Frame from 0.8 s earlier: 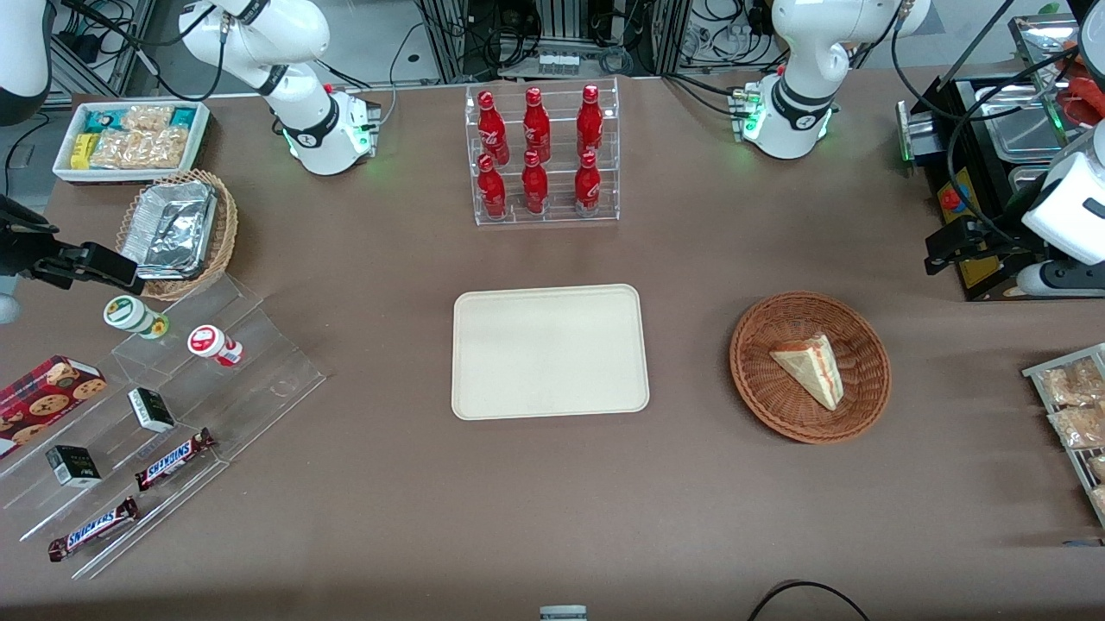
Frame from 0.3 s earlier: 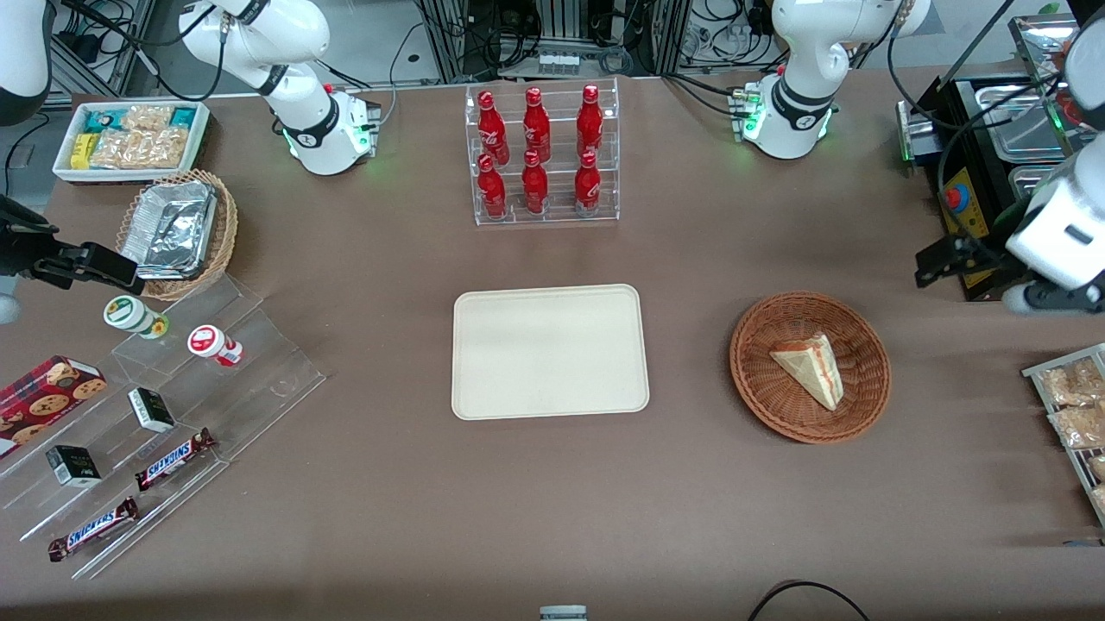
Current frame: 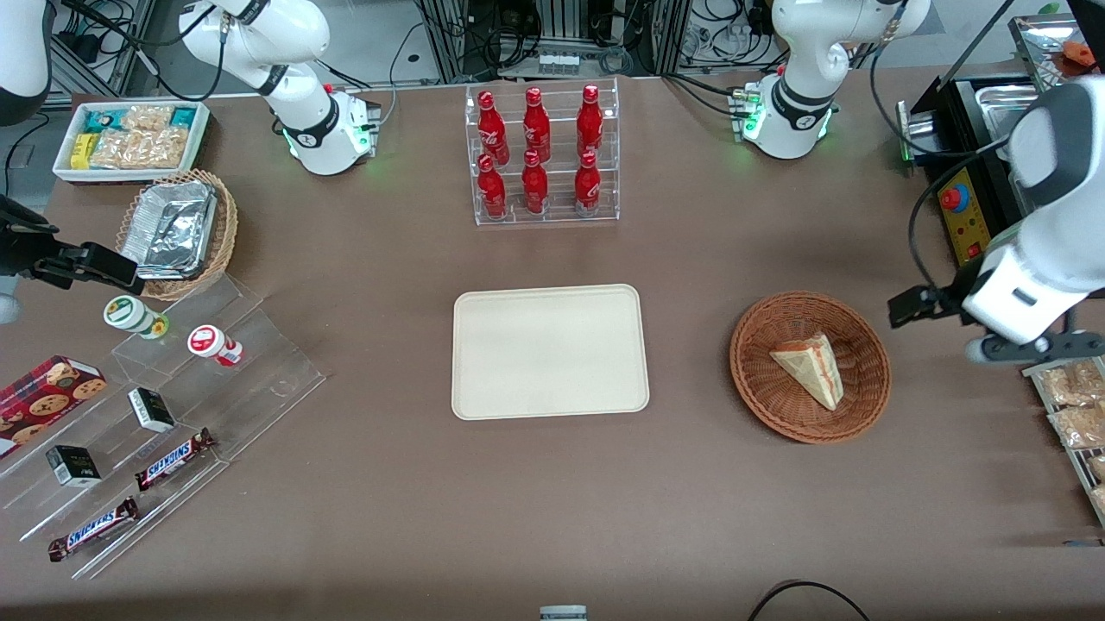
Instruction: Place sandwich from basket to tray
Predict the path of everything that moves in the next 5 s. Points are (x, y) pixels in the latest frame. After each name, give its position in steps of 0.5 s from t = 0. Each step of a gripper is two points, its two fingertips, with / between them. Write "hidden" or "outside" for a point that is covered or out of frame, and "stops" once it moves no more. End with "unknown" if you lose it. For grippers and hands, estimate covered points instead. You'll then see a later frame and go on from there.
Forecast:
triangular sandwich: (812, 367) (812, 367) (812, 367) (812, 367) (812, 367) (810, 366) (779, 361) (683, 358) (595, 358) (568, 355) (562, 353)
gripper: (895, 321)/(959, 318) (846, 359)/(895, 341) (820, 358)/(861, 336) (801, 366)/(839, 343) (794, 369)/(823, 351) (810, 355)/(824, 348) (778, 336)/(788, 333) (665, 326)/(676, 324) (585, 332)/(594, 331) (557, 332)/(566, 332) (552, 333)/(560, 333)

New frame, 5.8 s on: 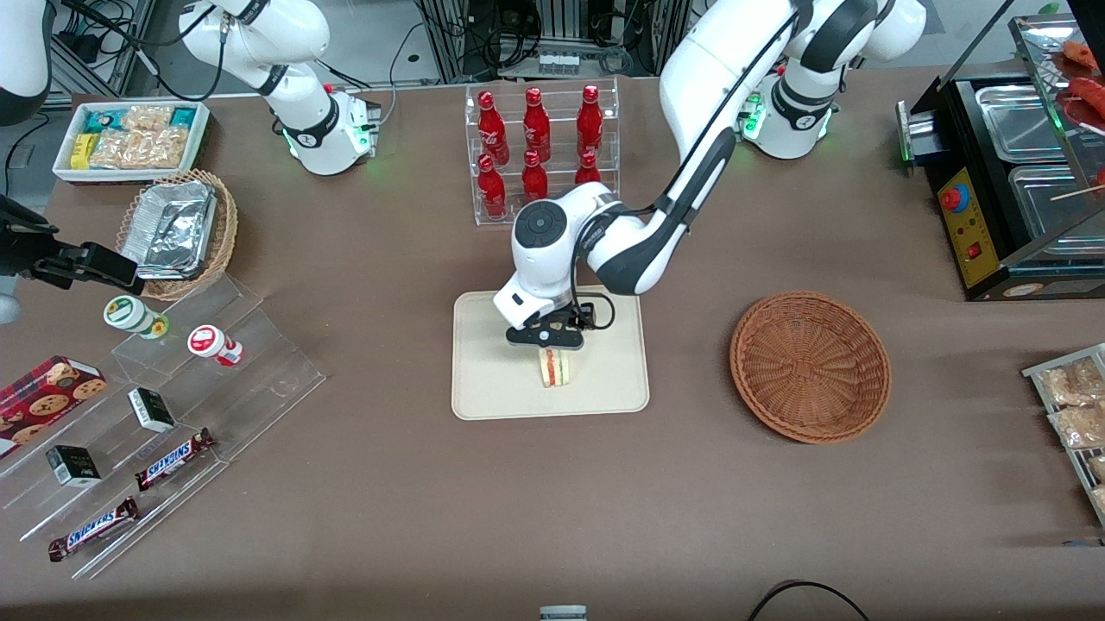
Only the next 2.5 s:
gripper: (533, 330)/(577, 333) (552, 325)/(605, 323) (634, 333)/(692, 320) (727, 338)/(787, 319) (845, 327)/(910, 313) (898, 302)/(964, 293)

